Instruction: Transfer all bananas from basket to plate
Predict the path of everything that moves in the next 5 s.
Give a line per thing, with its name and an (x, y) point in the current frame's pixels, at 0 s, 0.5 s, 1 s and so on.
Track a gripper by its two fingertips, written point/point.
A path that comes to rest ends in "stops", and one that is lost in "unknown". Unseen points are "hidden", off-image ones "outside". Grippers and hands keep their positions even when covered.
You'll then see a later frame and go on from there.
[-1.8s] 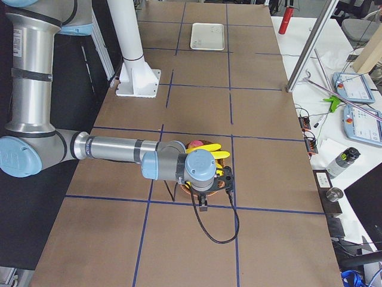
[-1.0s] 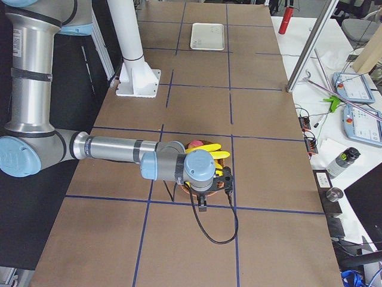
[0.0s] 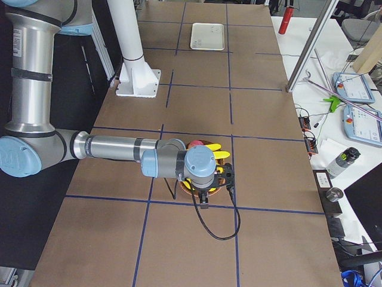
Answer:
robot's right gripper: (202, 180)/(204, 202) (206, 171)/(210, 193) (201, 170)/(204, 192) (198, 165)/(197, 186) (198, 160)/(196, 180) (197, 159)/(196, 178) (195, 165)/(194, 183) (196, 163)/(194, 179) (195, 162)/(194, 178) (196, 164)/(194, 178) (196, 166)/(196, 174)

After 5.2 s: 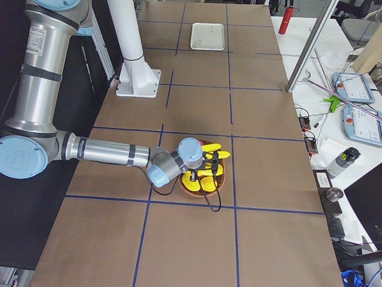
yellow banana: (207, 172) (211, 167) (215, 163) (218, 146) (221, 115) (225, 83) (222, 68) (217, 60) (215, 59) (214, 57) (213, 56)
robot's left gripper: outside outside outside outside outside (226, 9)/(229, 9) (222, 23)/(226, 21) (219, 33)/(224, 30) (218, 46)/(224, 44) (216, 53)/(221, 52) (213, 57)/(218, 56)
robot's right gripper: (196, 166)/(195, 174) (197, 167)/(196, 175) (198, 164)/(198, 173) (213, 141)/(213, 150) (229, 105)/(229, 112) (219, 79)/(219, 85) (208, 66)/(209, 72) (206, 60)/(207, 66) (202, 56)/(203, 62) stops

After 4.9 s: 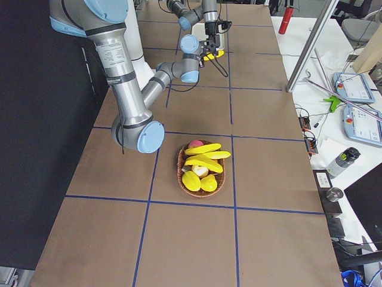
yellow banana: (213, 56) (213, 55) (214, 55) (217, 52) (219, 46) (216, 37) (212, 27) stops
robot's left gripper: (213, 56)/(218, 55) (214, 58)/(217, 57) (215, 57)/(218, 56) (222, 56)/(224, 56) (227, 43)/(229, 44) (220, 30)/(222, 32) (216, 27)/(217, 29) (216, 25)/(218, 28) (215, 24)/(217, 27) (215, 20)/(219, 27) (219, 18)/(223, 23)
robot's right gripper: (202, 55)/(203, 61) (201, 55)/(203, 61) (200, 49)/(203, 63) (197, 43)/(201, 59) (199, 46)/(202, 62) (206, 58)/(207, 74) (207, 74)/(208, 88) (207, 77)/(209, 92) (207, 77)/(209, 91) (208, 80)/(210, 94) (202, 105)/(206, 120)

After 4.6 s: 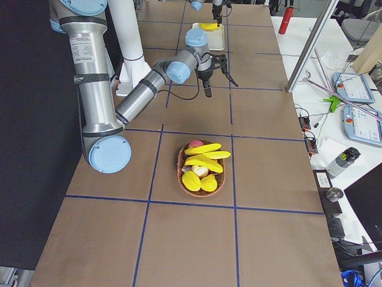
robot's right gripper: (207, 83)/(210, 97) (200, 110)/(204, 125) (195, 135)/(200, 150) (195, 151)/(198, 163) (196, 154)/(198, 164) (194, 154)/(196, 165) (193, 157)/(196, 168) (193, 157)/(196, 168) (195, 155)/(198, 166) (195, 157)/(198, 168) (198, 157)/(199, 164)

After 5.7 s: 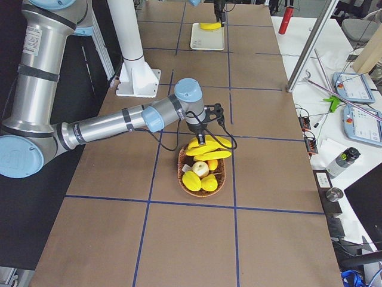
yellow banana: (209, 142) (209, 112) (209, 81) (209, 56) (206, 50) (204, 46) (204, 45) (204, 44) (212, 44) (213, 38) (211, 30)
robot's left gripper: (220, 22)/(224, 27) (220, 28)/(225, 32) (220, 36)/(226, 36) (220, 40)/(228, 37) (210, 47)/(217, 43) (204, 52)/(211, 48) (206, 51)/(209, 50) (208, 51)/(211, 50) (219, 51)/(221, 51) (220, 40)/(222, 41) (216, 33)/(217, 35)
robot's right gripper: (202, 136)/(204, 144) (215, 97)/(216, 104) (210, 64)/(210, 71) (197, 51)/(198, 58) (192, 44)/(193, 51) (192, 43)/(193, 49) (192, 42)/(193, 50) (190, 35)/(192, 52) (188, 36)/(190, 52) (188, 45)/(190, 61) (191, 50)/(191, 66)

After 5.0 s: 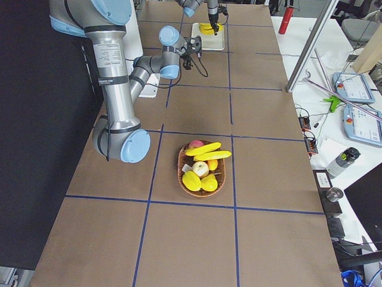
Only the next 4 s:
robot's left gripper: (216, 33)/(217, 35) (215, 31)/(217, 33) (215, 30)/(216, 33) (217, 24)/(219, 31) (218, 20)/(220, 26) (218, 22)/(221, 27) (216, 26)/(220, 30) stops
robot's right gripper: (191, 50)/(192, 66) (191, 50)/(192, 66) (191, 50)/(192, 66) (193, 54)/(194, 70) (195, 83)/(194, 98) (195, 108)/(196, 124) (198, 130)/(197, 147) (197, 141)/(196, 158) (196, 142)/(195, 158)

